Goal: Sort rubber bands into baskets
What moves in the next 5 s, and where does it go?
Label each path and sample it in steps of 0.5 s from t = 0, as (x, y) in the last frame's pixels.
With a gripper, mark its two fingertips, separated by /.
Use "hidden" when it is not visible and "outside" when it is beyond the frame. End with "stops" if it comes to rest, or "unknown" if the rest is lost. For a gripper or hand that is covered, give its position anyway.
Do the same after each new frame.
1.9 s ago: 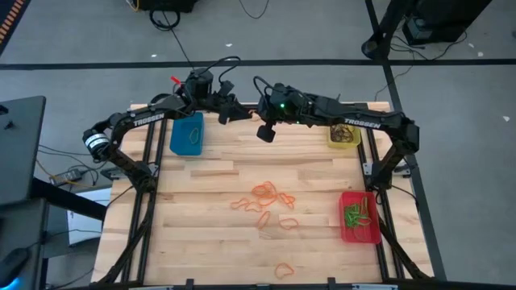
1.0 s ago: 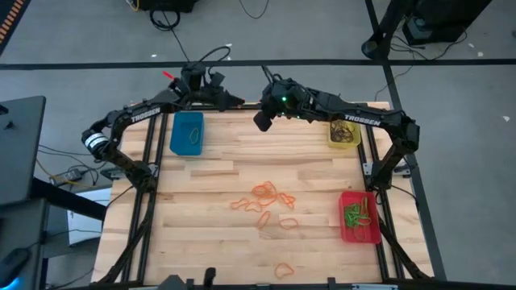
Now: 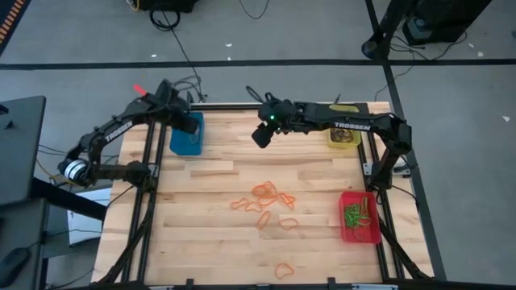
orange rubber band: (268, 188) (268, 188) hidden hidden hidden hidden (252, 167) (246, 147) stops
orange rubber band: (260, 190) (260, 190) (260, 190) (260, 190) (260, 190) (260, 190) (252, 168) (247, 148) (248, 150) stops
orange rubber band: (264, 193) (264, 193) (264, 193) (264, 193) (264, 193) (264, 192) (253, 168) (248, 148) (249, 151) stops
robot's left gripper: (194, 127)/(194, 127) (189, 143)/(195, 144) (187, 136)/(195, 138) (193, 146)/(200, 147) (199, 149)/(207, 150) (212, 153)/(218, 155) (230, 136)/(231, 140) (241, 148)/(242, 151) (247, 157)/(249, 160) (249, 158)/(249, 158) (248, 154)/(248, 154)
robot's right gripper: (259, 128)/(266, 121) (257, 166)/(263, 159) (255, 181)/(260, 175) (255, 186)/(256, 179) (261, 189)/(262, 184) (260, 183)/(261, 183) (250, 160)/(250, 160) (245, 142)/(245, 142) (245, 143)/(245, 142) (245, 145)/(245, 144) (248, 147)/(248, 147)

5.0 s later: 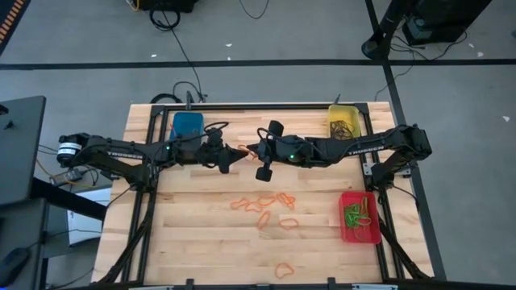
orange rubber band: (247, 151) (248, 153) (251, 172) (253, 175) (255, 178) (255, 178) (255, 178) (255, 178) (253, 177) hidden hidden
orange rubber band: (249, 153) (251, 156) (248, 174) (246, 181) (244, 188) stops
orange rubber band: (251, 154) (252, 157) (250, 176) (250, 186) (249, 196) stops
robot's left gripper: (248, 154)/(248, 154) (244, 150)/(244, 150) (225, 143)/(225, 143) (208, 148)/(208, 148) (206, 149)/(206, 149) (204, 153)/(204, 153) (199, 146)/(199, 146) (204, 150)/(204, 150) (209, 154)/(209, 154) (221, 154)/(223, 155) (232, 145)/(237, 150)
robot's right gripper: (248, 147)/(248, 147) (250, 155)/(250, 155) (250, 164)/(251, 161) (252, 179)/(254, 176) (258, 179)/(260, 175) (248, 179)/(249, 175) (259, 133)/(260, 131) (253, 164)/(254, 161) (258, 173)/(258, 168) (250, 155)/(250, 155) (240, 139)/(240, 139)

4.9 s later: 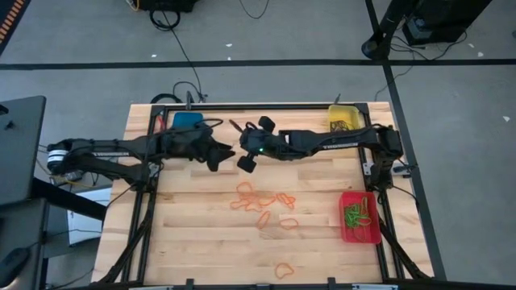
robot's left gripper: (232, 148)/(235, 153) (234, 143)/(237, 147) (215, 130)/(215, 130) (187, 126)/(190, 127) (193, 129)/(202, 130) (215, 143)/(222, 145) (221, 163)/(226, 170) (221, 166)/(226, 173) (228, 173)/(231, 181) (233, 172)/(235, 180) (233, 175)/(235, 180)
robot's right gripper: (242, 141)/(242, 141) (238, 140)/(238, 140) (236, 145)/(240, 138) (248, 165)/(253, 156) (282, 186)/(285, 177) (270, 196)/(272, 187) (247, 184)/(249, 176) (248, 191)/(248, 186) (247, 183)/(247, 183) (236, 176)/(236, 176) (234, 176)/(234, 176)

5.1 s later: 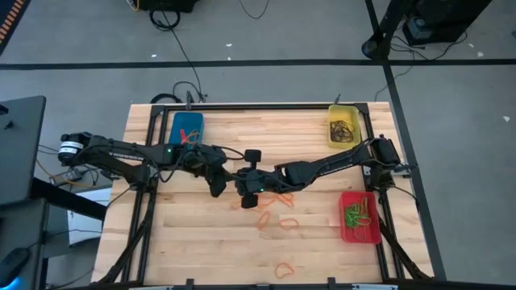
robot's left gripper: (233, 177)/(234, 179) (225, 172)/(225, 172) (205, 153)/(205, 154) (181, 135)/(182, 135) (177, 134)/(184, 135) (189, 135)/(195, 137) (203, 134)/(208, 137) (208, 144)/(211, 148) (211, 148)/(215, 153) (225, 155)/(228, 160) (231, 158)/(234, 164)
robot's right gripper: (233, 175)/(233, 175) (234, 172)/(235, 168) (243, 183)/(246, 178) (247, 193)/(249, 188) (245, 191)/(247, 186) (251, 197)/(252, 193) (249, 195)/(249, 195) (250, 190)/(252, 186) (254, 191)/(255, 190) (248, 176)/(248, 176) (250, 189)/(251, 183)

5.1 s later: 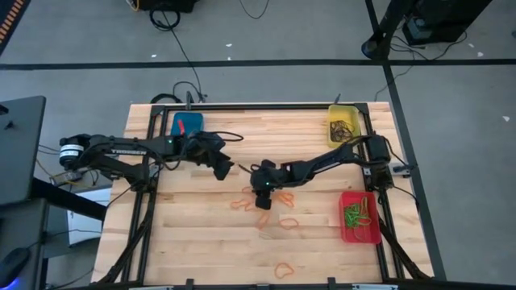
orange rubber band: (249, 192) (251, 192) hidden hidden hidden hidden hidden (230, 157) hidden hidden (181, 143)
robot's left gripper: (231, 159)/(234, 164) (228, 160)/(232, 164) (238, 159)/(241, 163) (236, 153)/(239, 159) (237, 160)/(239, 166) (240, 152)/(242, 157) (241, 165)/(241, 166) (230, 161)/(230, 161) (200, 142)/(201, 142) (178, 133)/(179, 133) (170, 129)/(171, 129)
robot's right gripper: (252, 192)/(253, 185) (257, 192)/(257, 191) (250, 174)/(250, 174) (241, 161)/(241, 161) (242, 155)/(242, 155) (242, 153)/(242, 153) (242, 155)/(242, 154) (248, 167)/(249, 163) (273, 178)/(274, 174) (279, 190)/(280, 186) (284, 179)/(286, 176)

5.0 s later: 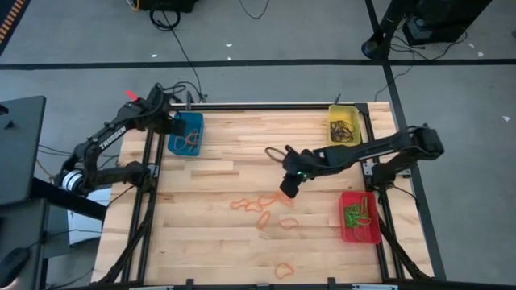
orange rubber band: (285, 197) (285, 197) (285, 197) hidden (284, 193) (273, 172) (267, 161) (266, 156) (266, 154) (240, 148) hidden
robot's left gripper: (170, 129)/(171, 129) (168, 130)/(176, 131) (193, 116)/(199, 119) (210, 122)/(213, 127) (237, 142)/(238, 148) (256, 155)/(255, 160) (262, 148)/(261, 157) (261, 147)/(262, 154) (262, 153)/(262, 153) (236, 148)/(236, 148) (218, 142)/(219, 143)
robot's right gripper: (284, 179)/(286, 176) (289, 189)/(291, 186) (281, 199)/(282, 193) (288, 202)/(288, 197) (281, 191)/(281, 191) (270, 166)/(270, 166) (268, 156)/(268, 156) (267, 150)/(267, 149) (267, 147)/(268, 145) (277, 160)/(281, 156) (287, 193)/(290, 190)

